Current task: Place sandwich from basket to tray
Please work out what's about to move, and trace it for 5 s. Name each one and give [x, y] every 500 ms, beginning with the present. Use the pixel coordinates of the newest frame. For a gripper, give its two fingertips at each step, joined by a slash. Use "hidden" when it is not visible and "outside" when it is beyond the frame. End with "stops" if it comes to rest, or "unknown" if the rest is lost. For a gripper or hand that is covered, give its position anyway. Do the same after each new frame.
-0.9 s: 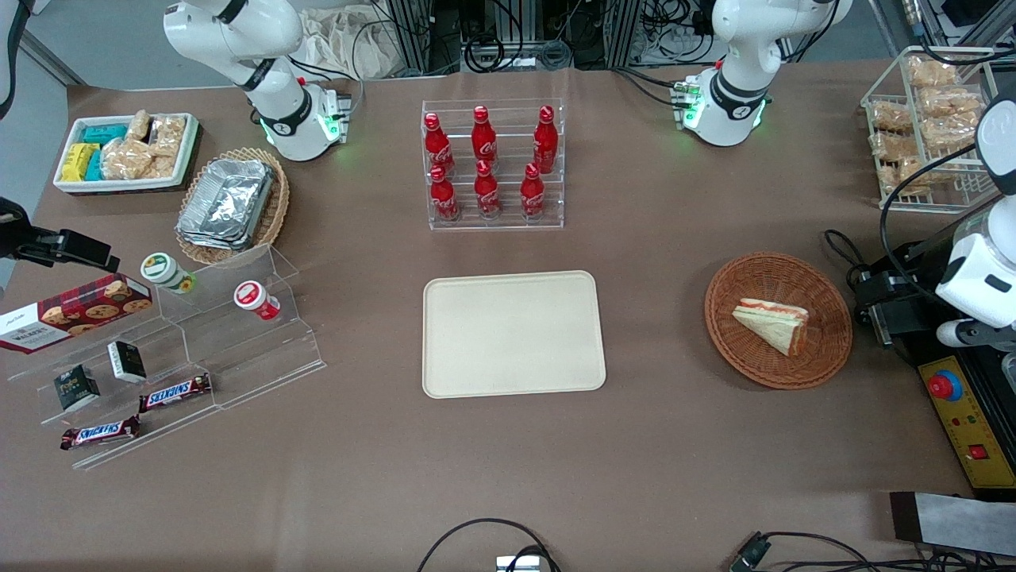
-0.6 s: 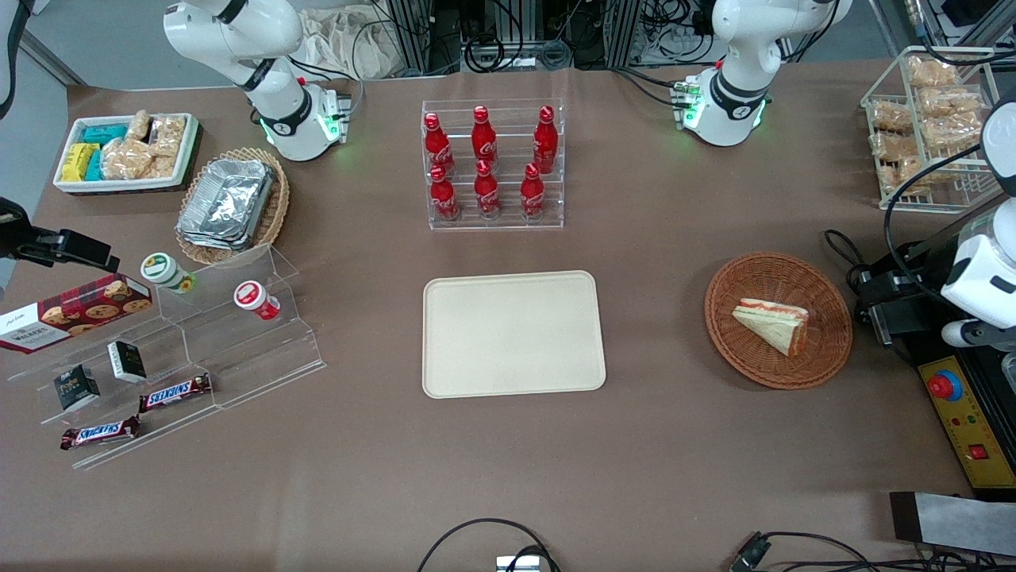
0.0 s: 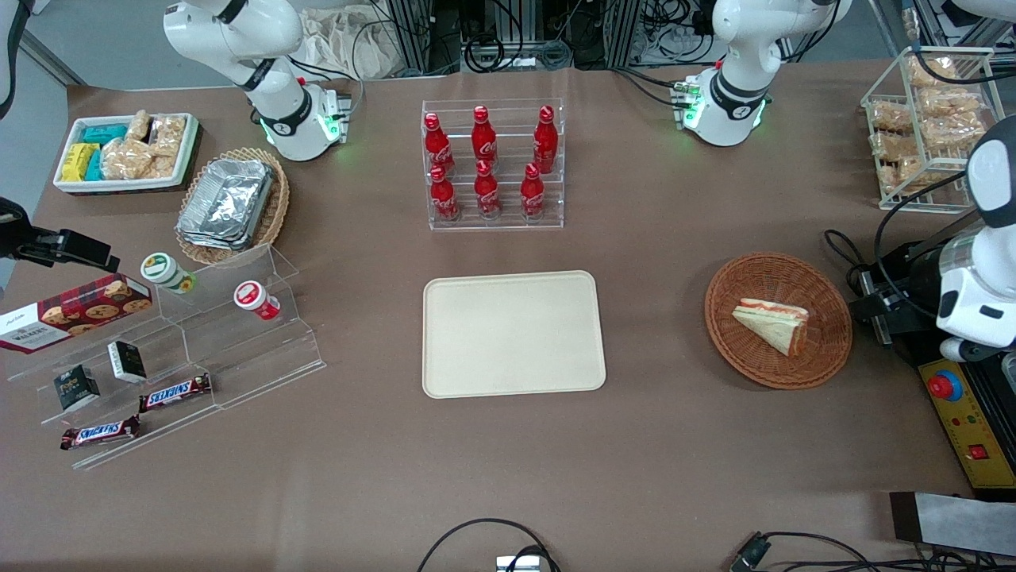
wrapped triangular sandwich: [773, 324] [773, 324] [773, 324] [773, 324] [773, 324] [773, 324] [768, 325] [740, 333] [709, 340] [622, 334] hidden
gripper: [855, 309]/[906, 286] [840, 315]/[881, 288] [806, 337]/[840, 313] [785, 341]/[818, 316] [773, 341]/[805, 316] [766, 338]/[799, 315] [776, 333]/[791, 323] [803, 336]/[817, 328] [709, 342]/[721, 341] [610, 342]/[620, 343] [569, 337]/[579, 339]

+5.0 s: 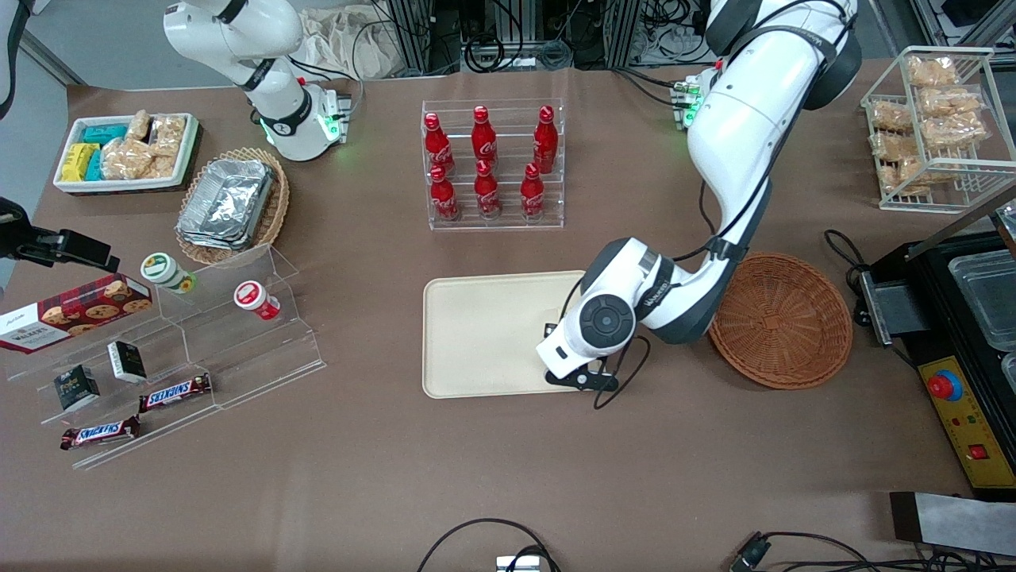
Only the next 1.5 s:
gripper: [570, 338]/[580, 339] [564, 337]/[587, 340] [584, 332]/[632, 333] [651, 295]/[704, 296]

